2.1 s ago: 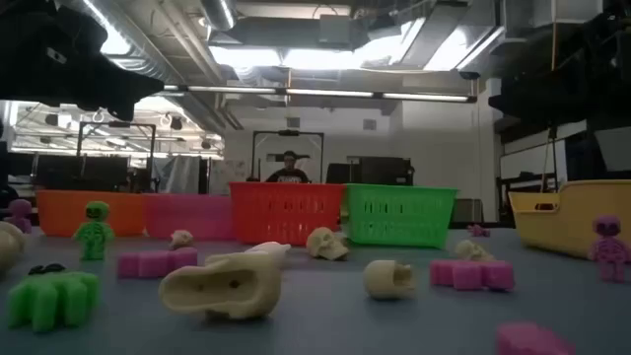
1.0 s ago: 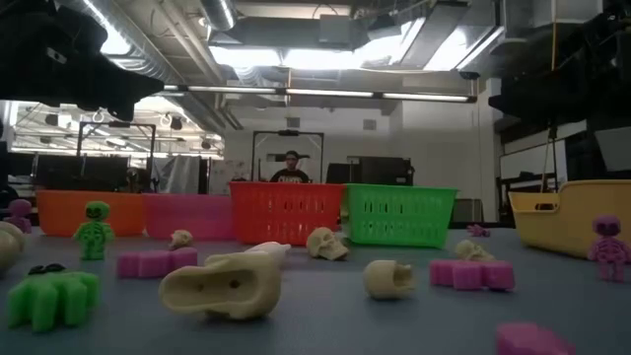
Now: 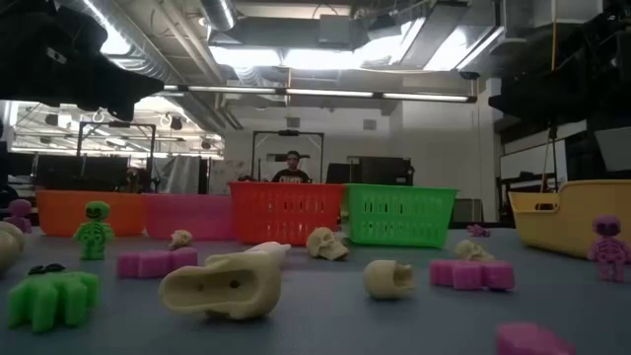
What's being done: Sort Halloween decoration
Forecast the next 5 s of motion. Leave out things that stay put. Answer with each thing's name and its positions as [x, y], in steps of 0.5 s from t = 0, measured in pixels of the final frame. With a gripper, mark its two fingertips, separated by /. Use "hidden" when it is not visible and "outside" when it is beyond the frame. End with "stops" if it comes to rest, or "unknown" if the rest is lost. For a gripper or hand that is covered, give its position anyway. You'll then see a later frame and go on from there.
robot's right gripper: [505, 77]/[492, 90] [504, 76]/[492, 90] [492, 57]/[490, 72] [485, 72]/[495, 81] [464, 138]/[476, 146] [468, 183]/[480, 188] [465, 206]/[478, 210] [467, 218]/[479, 222] [466, 219]/[477, 223] [472, 224]/[482, 228] [478, 227]/[481, 228]

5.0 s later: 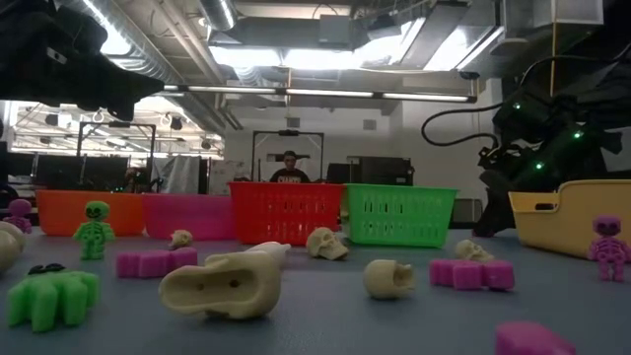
small purple spider toy: hidden hidden hidden [447, 114] [535, 64] [615, 107] [606, 135] [585, 158] hidden hidden hidden
robot's right gripper: [478, 227]/[481, 228] [476, 225]/[478, 226] [436, 177]/[437, 179] [433, 93]/[429, 100] [545, 28]/[535, 42] outside [607, 126]/[598, 133] [601, 135]/[590, 143] [611, 127]/[580, 150] outside outside

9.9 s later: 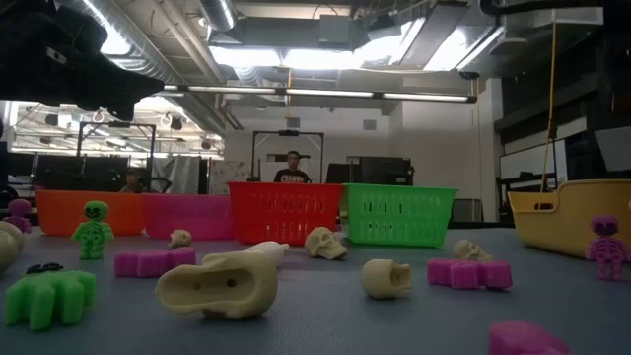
small beige skull: hidden hidden [485, 122] [430, 143] [397, 160] [380, 175] hidden hidden hidden hidden hidden
robot's left gripper: [161, 85]/[161, 85] [161, 85]/[161, 85] [161, 85]/[161, 85] [161, 85]/[161, 85] [161, 85]/[161, 85] [161, 85]/[161, 85] [162, 84]/[159, 82] [163, 50]/[147, 36] [171, 54]/[153, 38] [148, 39]/[114, 12] outside
robot's right gripper: outside outside [483, 105]/[477, 105] [422, 135]/[418, 133] [379, 139]/[378, 139] stops

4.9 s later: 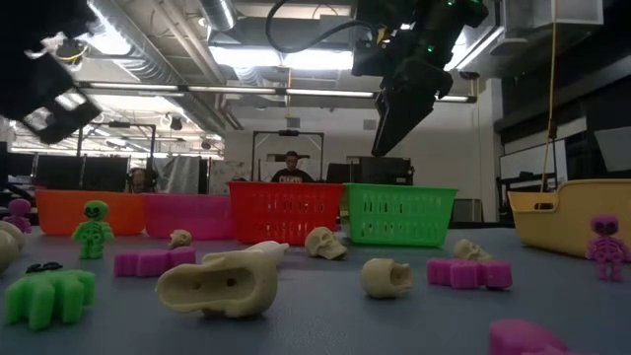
small green toy: hidden hidden hidden hidden hidden hidden hidden hidden hidden [126, 107] [134, 153]
robot's left gripper: [17, 96]/outside outside outside outside outside outside outside outside [36, 126]/[23, 121] [154, 113]/[151, 113] [152, 167]/[150, 169]

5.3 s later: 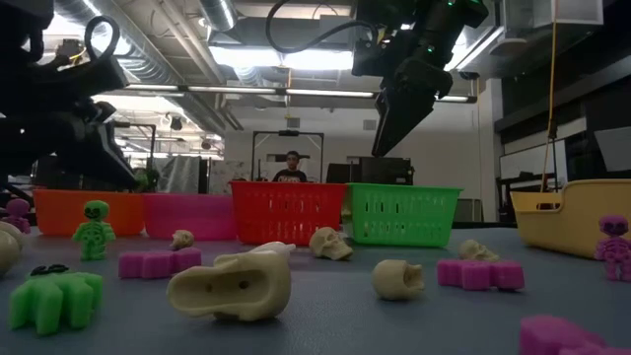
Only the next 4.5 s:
robot's left gripper: [138, 183]/[137, 185] [134, 188]/[132, 190] [133, 188]/[129, 193] [143, 179]/[141, 183] [148, 175]/[146, 178] [149, 173]/[148, 176] stops
robot's right gripper: [378, 140]/[374, 142] [378, 140]/[374, 142] [377, 141]/[375, 142] [375, 141]/[383, 137] [374, 164]/[386, 163] [372, 190]/[386, 188] [371, 195]/[386, 193] [374, 207]/[389, 203] [377, 220]/[392, 216] [380, 219]/[385, 217]

